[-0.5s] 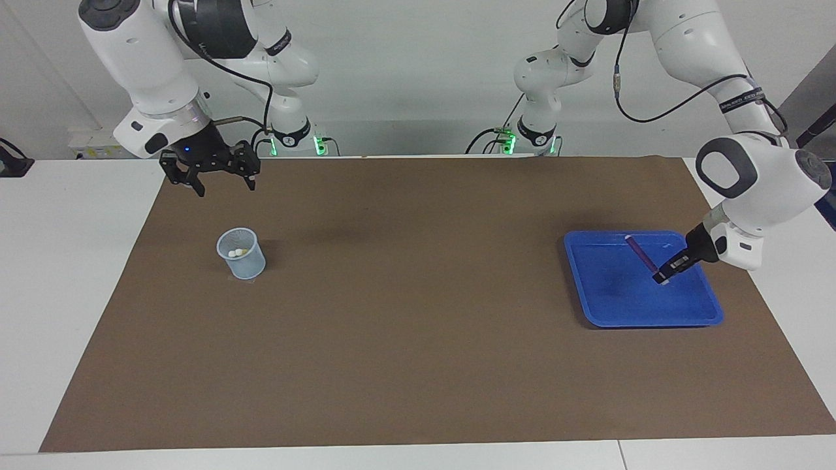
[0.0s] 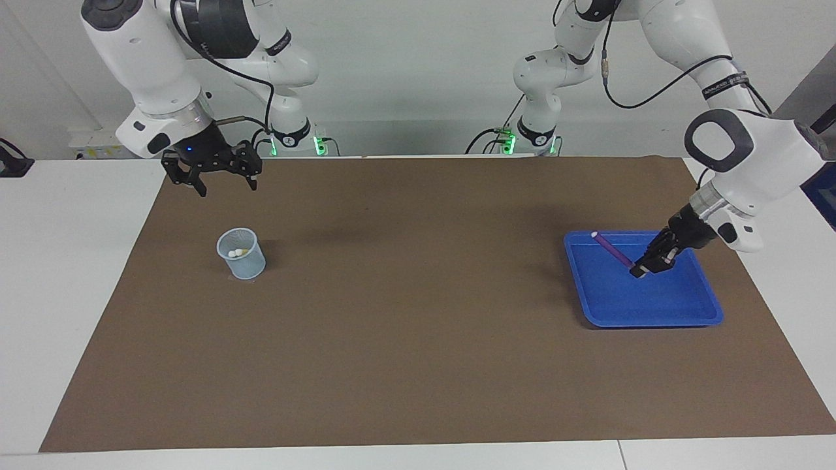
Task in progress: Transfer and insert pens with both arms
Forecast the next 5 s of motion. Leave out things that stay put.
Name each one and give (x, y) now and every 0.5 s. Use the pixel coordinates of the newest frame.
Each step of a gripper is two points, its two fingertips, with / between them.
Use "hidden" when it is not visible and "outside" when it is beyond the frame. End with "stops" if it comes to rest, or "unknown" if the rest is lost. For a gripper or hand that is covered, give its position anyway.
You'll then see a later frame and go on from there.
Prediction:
purple pen: (617, 255) (566, 247) (515, 240) (486, 233) (479, 226) (477, 222) (477, 222) (477, 222) (468, 220) (419, 225) (334, 223)
robot's left gripper: (628, 273)/(628, 268) (584, 265)/(581, 259) (527, 253)/(525, 247) (493, 240)/(492, 233) (492, 235)/(491, 229) (492, 233)/(490, 227) (492, 232)/(490, 225) (493, 232)/(491, 226) (489, 233)/(485, 207) (490, 229)/(497, 200) (522, 222)/(544, 208)
robot's right gripper: (210, 193)/(256, 186) (260, 192)/(303, 178) (348, 184)/(385, 169) (418, 195)/(452, 182) (443, 217)/(472, 207) (452, 224)/(477, 215) (462, 223)/(476, 218) (465, 223)/(472, 221) (465, 222)/(471, 220) (419, 233)/(426, 231) (345, 226)/(352, 223)

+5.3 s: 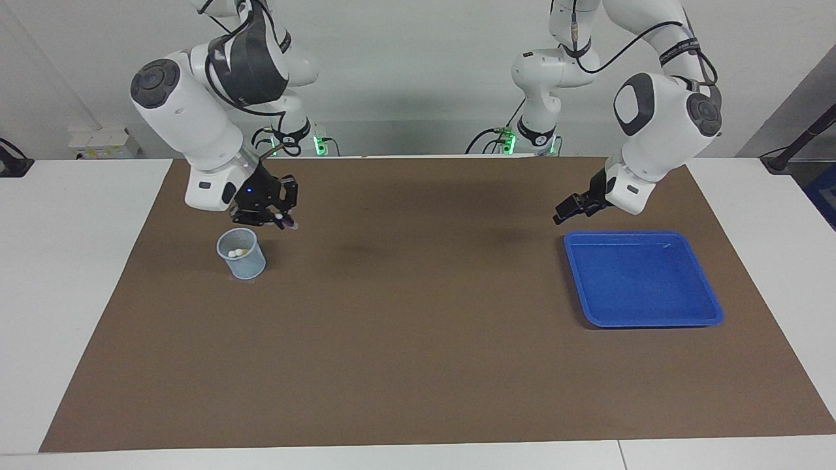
purple pen: (278, 219) (243, 231) (239, 241) (240, 245) (245, 249) stops
robot's left gripper: (554, 222)/(582, 214) (604, 221)/(636, 215) (617, 220)/(652, 214) (631, 211)/(668, 204) (637, 198)/(675, 191) (629, 189)/(669, 182) (630, 186)/(672, 180) stops
robot's right gripper: (288, 226)/(295, 221) (231, 243)/(238, 238) (234, 241)/(240, 237) (228, 244)/(245, 233) (218, 246)/(253, 222) (226, 222)/(264, 199) (211, 203)/(256, 186) (204, 214)/(251, 197) (202, 211)/(249, 194) stops

